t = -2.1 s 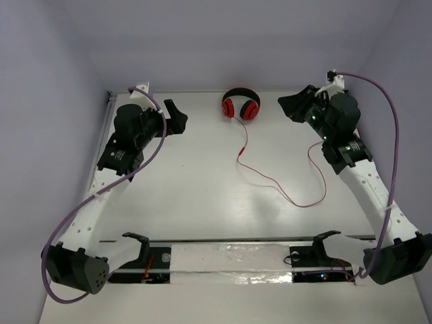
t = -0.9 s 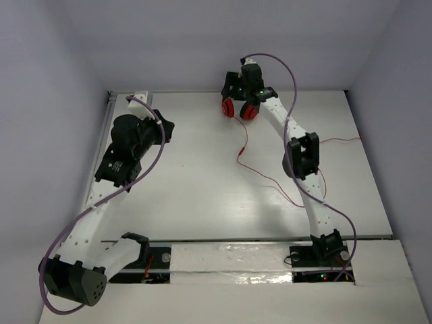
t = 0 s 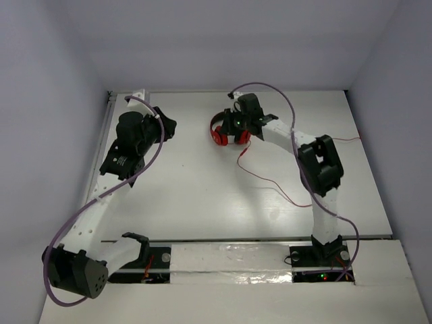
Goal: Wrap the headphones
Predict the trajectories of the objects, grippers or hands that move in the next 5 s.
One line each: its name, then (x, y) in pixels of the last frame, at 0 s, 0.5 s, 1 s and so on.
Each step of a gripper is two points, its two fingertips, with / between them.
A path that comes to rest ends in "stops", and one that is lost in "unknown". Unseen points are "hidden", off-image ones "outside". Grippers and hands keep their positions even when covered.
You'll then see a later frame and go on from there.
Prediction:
red and black wired headphones: (229, 128) (238, 158) (238, 158) (238, 158) (241, 158) (235, 147) (213, 110) (198, 77) (185, 65) (163, 44) (154, 37)
robot's left gripper: (170, 123)/(175, 122) (191, 145)/(199, 143) (210, 126)/(221, 130) (227, 141)/(236, 147) (226, 144)/(229, 146) (219, 145)/(221, 146) (176, 92)/(179, 92) (173, 73)/(175, 73) (164, 61)/(166, 60) (134, 40)/(135, 39) (132, 38)/(133, 37)
robot's right gripper: (220, 133)/(221, 132) (225, 166)/(235, 161) (244, 133)/(244, 133) (245, 137)/(250, 133) (246, 136)/(251, 132) (251, 131)/(251, 131) (241, 134)/(251, 126) (234, 147)/(244, 141) (240, 158)/(247, 155) (235, 160)/(243, 156) (232, 170)/(240, 167)

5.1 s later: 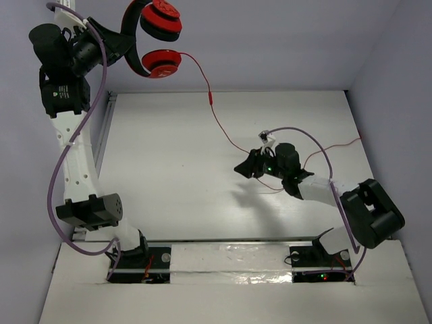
red and black wired headphones: (153, 36) (161, 59) (196, 92) (226, 137) (230, 144) (228, 145) (225, 143) (224, 135) (223, 119) (219, 97) (215, 83)
robot's left gripper: (132, 38)/(133, 37) (140, 70)/(141, 69) (173, 103)/(174, 102) (203, 131)/(205, 131) (212, 132)/(214, 133) (212, 135)/(213, 136) (210, 129)/(211, 129) (206, 121)/(208, 121) (204, 116)/(205, 116) (200, 82)/(201, 83) (195, 78)/(197, 77)
robot's right gripper: (234, 168)/(238, 167) (233, 160)/(233, 160) (215, 178)/(215, 178) (229, 148)/(229, 148) (252, 126)/(252, 126) (262, 118)/(262, 118) (255, 124)/(255, 124) (248, 131)/(252, 130) (231, 138)/(239, 135) (230, 157)/(240, 153) (230, 160)/(240, 157)

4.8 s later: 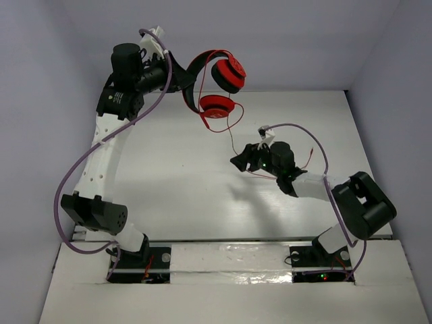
red and black wired headphones: (215, 84) (215, 81) (215, 79) (207, 80) (198, 82) (211, 108) (225, 139) (231, 155) (235, 143) (236, 143) (235, 155)
robot's left gripper: (194, 78)/(196, 77) (195, 78)/(197, 77) (192, 72)/(194, 71) (185, 90)/(187, 89) (172, 88)/(174, 87) (184, 112)/(186, 111) (200, 136)/(202, 136) (207, 143)/(209, 144) (210, 134)/(212, 135) (217, 132)/(219, 133) (213, 147)/(215, 148)
robot's right gripper: (230, 159)/(239, 157) (229, 158)/(237, 156) (232, 161)/(232, 161) (223, 181)/(223, 181) (222, 195)/(222, 195) (224, 183)/(224, 183) (231, 166)/(231, 166) (242, 156)/(242, 156) (249, 164)/(249, 164) (244, 173)/(244, 173) (246, 154)/(246, 154)

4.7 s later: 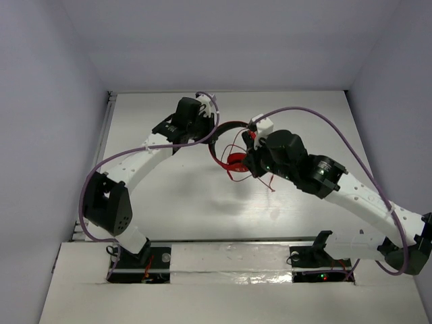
red and black wired headphones: (236, 147) (235, 161) (234, 175) (230, 169) (228, 158) (228, 151) (226, 137) (226, 131) (223, 125) (223, 122) (222, 122)
robot's left gripper: (216, 137)/(218, 138) (211, 148)/(213, 149) (214, 155)/(216, 157) (214, 150)/(216, 151) (213, 144)/(215, 145) (213, 132)/(214, 133) (210, 117)/(212, 118) (209, 114)/(210, 115) (205, 108)/(206, 109) stops
robot's right gripper: (242, 160)/(242, 160) (250, 150)/(250, 150) (254, 144)/(254, 144) (255, 147)/(255, 147) (249, 149)/(250, 148) (242, 149)/(248, 147) (233, 158)/(240, 155) (224, 161)/(230, 158) (222, 167)/(225, 166) (221, 165)/(229, 163) (225, 159)/(225, 159)

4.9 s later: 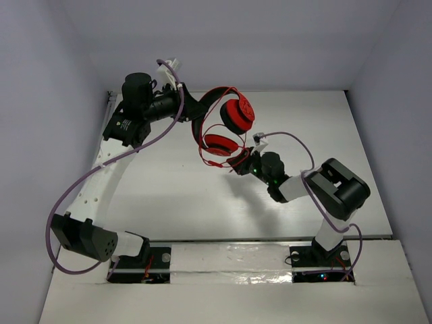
red and black wired headphones: (223, 122) (215, 119) (206, 116) (202, 121) (218, 140) (226, 161) (228, 173) stops
robot's left gripper: (205, 107)/(207, 108) (194, 103)/(196, 103) (180, 111)/(182, 110) (170, 123)/(172, 122) (191, 136)/(193, 136) (203, 150)/(205, 151) (210, 159)/(212, 160) (210, 157)/(212, 158) (208, 157)/(209, 158) (209, 156)/(211, 157) (213, 153)/(214, 154)
robot's right gripper: (227, 159)/(227, 159) (215, 170)/(215, 170) (214, 194)/(214, 194) (211, 204)/(211, 204) (215, 189)/(215, 189) (229, 169)/(229, 169) (247, 152)/(247, 152) (255, 143)/(255, 143) (256, 143)/(256, 143) (260, 136)/(260, 136) (256, 143)/(256, 143)

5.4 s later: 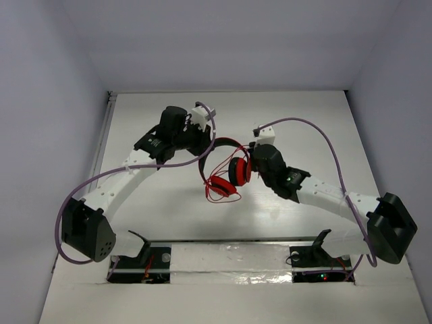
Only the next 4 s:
red and black wired headphones: (225, 168) (228, 160) (229, 153) (230, 146) (233, 143) (237, 146) (237, 149) stops
robot's left gripper: (213, 146)/(215, 147) (213, 142)/(215, 143) (210, 136)/(212, 136) (207, 135)/(209, 136) (209, 128)/(211, 128) (215, 138)/(217, 138) (208, 143)/(220, 143) (187, 127)/(211, 126) (156, 125)/(183, 121)
robot's right gripper: (251, 153)/(252, 152) (244, 162)/(254, 161) (244, 175)/(254, 175) (253, 176)/(255, 176) (275, 170)/(275, 170) (279, 163)/(280, 164) (276, 161)/(284, 163) (279, 148)/(294, 153) (303, 137)/(319, 144)

